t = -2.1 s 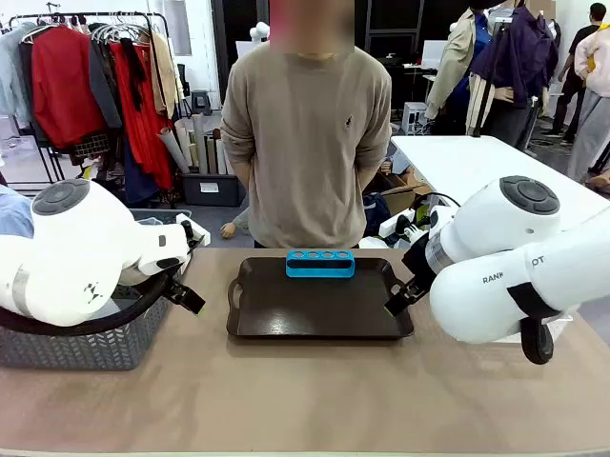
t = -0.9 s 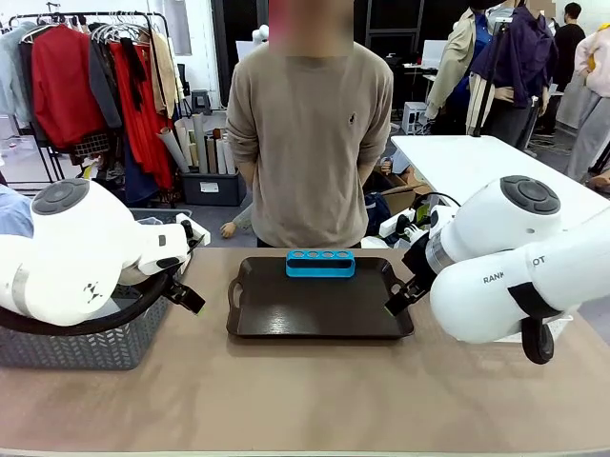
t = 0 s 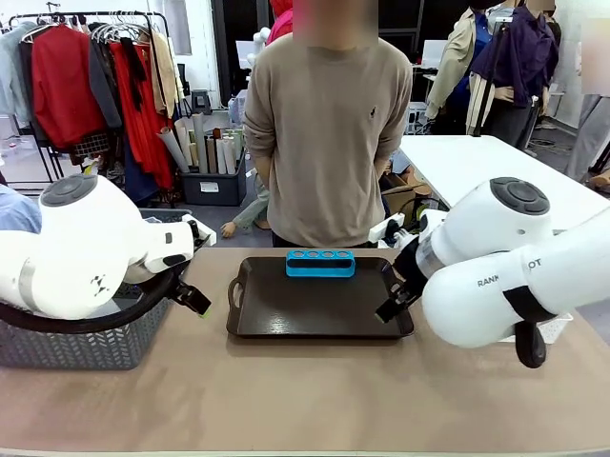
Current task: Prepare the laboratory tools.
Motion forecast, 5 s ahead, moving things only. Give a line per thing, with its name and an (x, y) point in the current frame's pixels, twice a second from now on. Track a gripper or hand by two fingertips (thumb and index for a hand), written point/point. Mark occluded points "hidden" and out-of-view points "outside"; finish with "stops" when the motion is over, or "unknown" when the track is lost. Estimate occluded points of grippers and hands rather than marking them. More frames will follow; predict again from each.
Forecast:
human hand on the right: outside outside outside outside outside outside outside outside outside (405, 231)/(413, 237) (451, 232)/(464, 239)
robot's left gripper: (204, 314)/(174, 296) (219, 296)/(191, 280) (193, 274)/(170, 260) (191, 271)/(169, 256) (184, 246)/(165, 226) (175, 190)/(163, 164) (169, 150)/(154, 125) (165, 139)/(150, 116) (163, 123)/(148, 102) stops
robot's right gripper: (398, 290)/(369, 312) (367, 284)/(341, 301) (385, 245)/(361, 258) (388, 241)/(365, 255) (388, 216)/(368, 231) (408, 149)/(393, 164) (442, 95)/(430, 111) (470, 89)/(460, 101) (468, 99)/(460, 113) stops

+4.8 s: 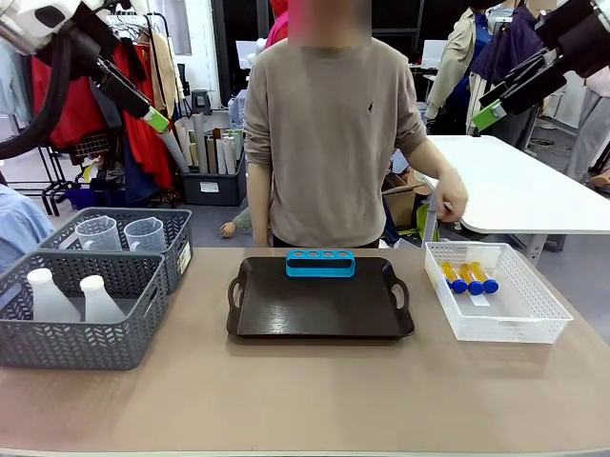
blue-capped tube of yellow liquid: (483, 277) (485, 278) (492, 267) (431, 183) (367, 106) (338, 38) hidden hidden (333, 38) (340, 155) (346, 229)
human hand on the right: (440, 214)/(449, 220) (468, 259)/(486, 268) (487, 270)/(509, 277) (433, 181)/(448, 173) (366, 94)/(373, 82) (346, 26)/(346, 22) outside outside (330, 19)/(334, 4) (341, 143)/(344, 131) (349, 222)/(350, 213)
robot's left gripper: (163, 126)/(148, 105) (163, 128)/(148, 107) (124, 156)/(109, 141) (79, 189)/(58, 171) (84, 191)/(63, 174) (81, 217)/(52, 204) (82, 237)/(49, 229) (98, 246)/(65, 239) (100, 253)/(67, 247) (94, 257)/(71, 252) (84, 254)/(77, 253)

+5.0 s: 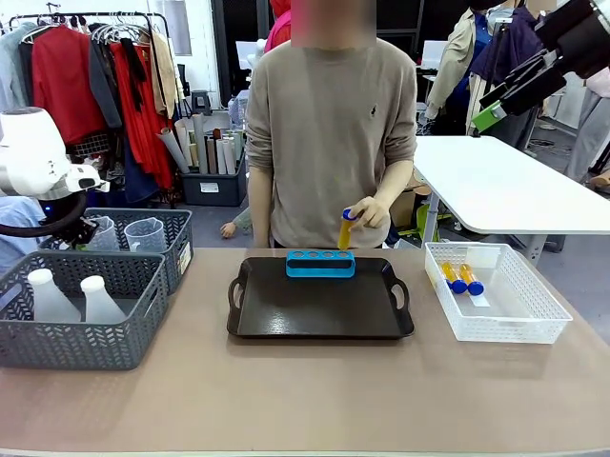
blue-capped tube of yellow liquid: (346, 229) (344, 248) (344, 253) stops
blue-capped tube of yellow liquid: (470, 279) (470, 279) (470, 279) (470, 279) (470, 279) (470, 279) (470, 279) (472, 277) (474, 259) (452, 201) (430, 143)
clear plastic measuring cup: (97, 242) (95, 239) (98, 196) (108, 129) (103, 73) (102, 66) (106, 58) (172, 49) (253, 98) (276, 134) (298, 169)
human hand on the right: (349, 222)/(350, 213) (345, 235)/(344, 228) (362, 229)/(349, 222) (372, 237)/(373, 237) (374, 246)/(380, 250) (387, 243)/(394, 249) (446, 261)/(463, 265) (465, 275)/(485, 281) (468, 260)/(485, 268) (450, 196)/(463, 198) (432, 133)/(441, 128)
robot's left gripper: (84, 254)/(77, 253) (82, 250)/(78, 249) (81, 204)/(76, 202) (83, 127)/(79, 125) (71, 69)/(67, 68) (68, 64)/(65, 62) (66, 57)/(63, 55) (131, 35)/(131, 34) (229, 102)/(229, 99) (274, 166)/(275, 162) (274, 166)/(275, 163)

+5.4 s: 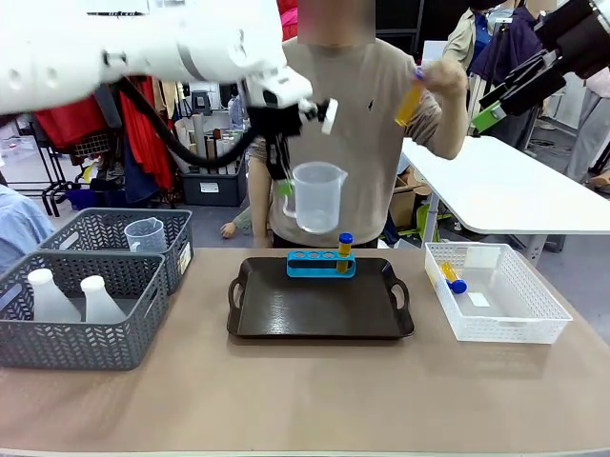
blue-capped tube of yellow liquid: (412, 97) (362, 42) (333, 10) hidden hidden (333, 38) (341, 171) (332, 226) (330, 238) (329, 251) (329, 253)
clear plastic measuring cup: (316, 197) (344, 247) (360, 281) (360, 287) stops
human hand on the right: (417, 82)/(423, 71) outside outside outside outside (335, 19)/(335, 6) (341, 157)/(340, 145) (335, 214)/(331, 209) (346, 216)/(338, 211) (356, 218)/(345, 212) (369, 213)/(380, 218)
robot's left gripper: (285, 190)/(286, 186) (321, 251)/(323, 248) (336, 283)/(338, 280) (332, 281)/(333, 278) (330, 283)/(334, 273) (318, 251)/(324, 231) (314, 245)/(320, 224) (283, 213)/(286, 193) (227, 179)/(216, 161) (151, 177)/(121, 162) (105, 211)/(67, 199)

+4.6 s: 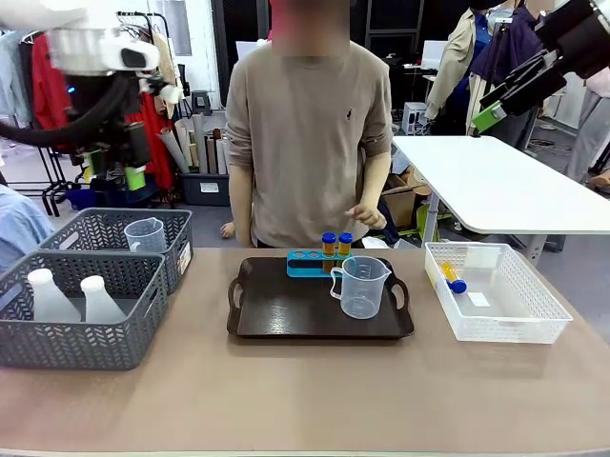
blue-capped tube of yellow liquid: (453, 277) (453, 277) (453, 277) (456, 279) (455, 238) (394, 137) (342, 69) (316, 21) hidden hidden hidden
white conical flask: (53, 304) (53, 304) (53, 304) (53, 304) (53, 304) (53, 304) (54, 304) (54, 294) (51, 248) (53, 144) (98, 106)
human hand on the right: (358, 218)/(347, 212) (372, 212)/(389, 219) (444, 256)/(461, 260) (451, 279)/(469, 287) (455, 229)/(474, 234) (401, 127)/(406, 114) (343, 55)/(344, 43) (321, 1)/(319, 0) outside outside outside
robot's left gripper: (137, 186)/(103, 172) (110, 208)/(73, 196) (101, 226)/(65, 214) (58, 278)/(17, 266) (40, 286)/outside (52, 287)/(10, 281) (46, 287)/(24, 284) (49, 283)/(30, 281) (48, 226)/(28, 223) (53, 109)/(31, 103) (94, 77)/(75, 71)

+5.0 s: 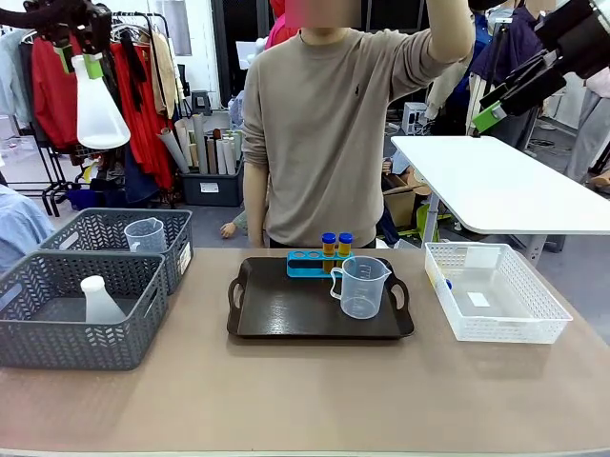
blue-capped tube of yellow liquid: hidden hidden (308, 114) (310, 194) (312, 243) (314, 253) stops
blue-capped tube of yellow liquid: (439, 277) (439, 277) (439, 277) (439, 277) (439, 277) (439, 277) (439, 277) (439, 277) (449, 268) (437, 206) (376, 91)
white conical flask: (98, 106) (149, 143) (200, 181) (213, 191) (205, 189) (197, 188) (197, 188) (234, 205) (275, 233) (290, 257) (297, 269)
human hand on the right: outside outside (311, 97)/(306, 88) (313, 180)/(307, 175) (316, 231)/(310, 228) (339, 205)/(321, 199) (404, 212)/(426, 224) (439, 269)/(455, 280) (444, 264)/(462, 275) (437, 201)/(454, 200) (376, 81)/(383, 65)
robot's left gripper: (94, 77)/(75, 71) (122, 109)/(104, 105) (198, 158)/(182, 155) (221, 171)/(205, 170) (194, 161)/(178, 159) (193, 162)/(177, 160) (193, 162)/(177, 161) (227, 180)/(213, 177) (276, 212)/(265, 207) (291, 238)/(282, 231) (299, 254)/(290, 247)

